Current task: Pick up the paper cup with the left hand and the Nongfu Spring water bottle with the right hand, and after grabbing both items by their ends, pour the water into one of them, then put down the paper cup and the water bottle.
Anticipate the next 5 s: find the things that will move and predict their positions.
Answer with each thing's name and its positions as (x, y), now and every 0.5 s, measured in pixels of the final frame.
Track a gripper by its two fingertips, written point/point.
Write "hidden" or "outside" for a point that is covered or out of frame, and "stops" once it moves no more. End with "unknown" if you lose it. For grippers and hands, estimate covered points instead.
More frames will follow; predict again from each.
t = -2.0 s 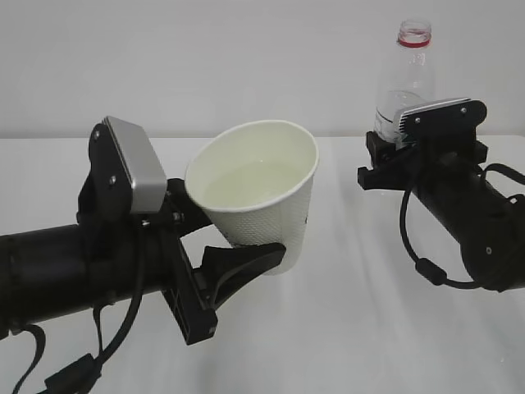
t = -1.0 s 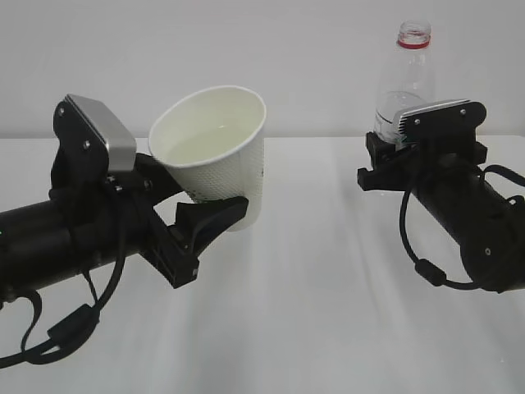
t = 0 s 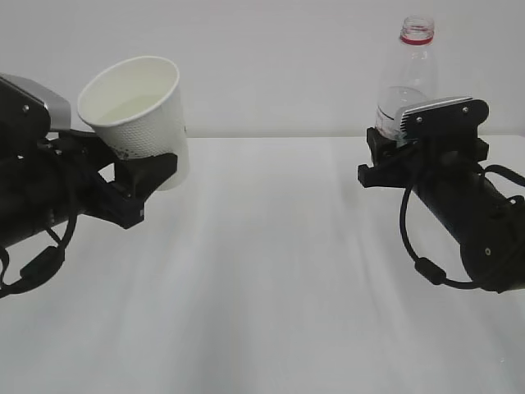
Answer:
white paper cup: (138, 121) (106, 110) (72, 111) (58, 116) (40, 123) (27, 131) (25, 131) (34, 118) (49, 131) (56, 140) (63, 150)
robot's left gripper: (139, 143)/(171, 159) (107, 133)/(140, 146) (72, 133)/(107, 141) (51, 137)/(88, 142) (37, 150)/(75, 153) (11, 150)/(49, 150) (19, 161)/(56, 161) (29, 139)/(65, 138) (47, 160)/(79, 158) (54, 170)/(84, 167) (61, 176)/(90, 174)

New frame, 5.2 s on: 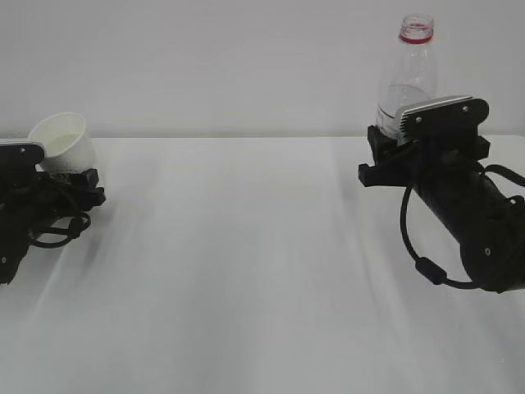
clear water bottle with red label: (404, 105) (404, 104) (405, 102) (405, 102) (408, 101) (414, 101) (413, 101) (399, 109) (390, 121) (383, 129) (383, 130)
robot's left gripper: (62, 175)/(92, 173) (59, 177)/(94, 174) (52, 176)/(95, 173) (32, 182)/(77, 179) (8, 170)/(56, 167) (21, 177)/(66, 177) (26, 177)/(70, 178) (27, 177)/(71, 178) (27, 174)/(70, 176) stops
robot's right gripper: (377, 134)/(412, 126) (378, 132)/(413, 123) (378, 130)/(414, 121) (378, 131)/(413, 122) (378, 131)/(413, 122) (387, 128)/(423, 124) (383, 130)/(419, 125) (372, 132)/(406, 128) (368, 144)/(400, 139) (362, 151)/(393, 146) (355, 151)/(397, 145)

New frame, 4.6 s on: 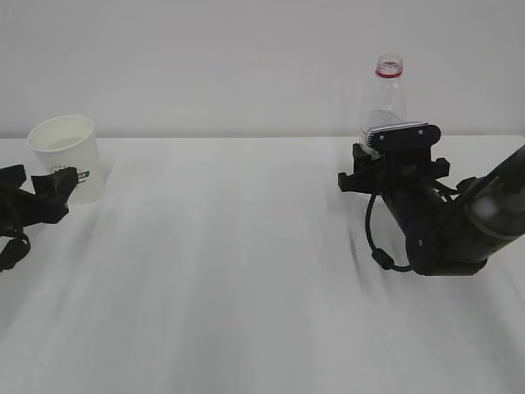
robot's left gripper: (26, 172)/(70, 173) (27, 171)/(71, 173) (31, 171)/(74, 174) (32, 174)/(75, 177) (30, 173)/(73, 176) (15, 149)/(61, 153) outside/(43, 135) outside outside outside outside
robot's right gripper: (361, 151)/(392, 146) (355, 151)/(397, 144) (359, 148)/(402, 141) (365, 152)/(409, 148) (364, 181)/(407, 176) (386, 169)/(433, 161) (431, 149)/(485, 141) (462, 121)/(521, 112) (493, 99)/outside outside outside

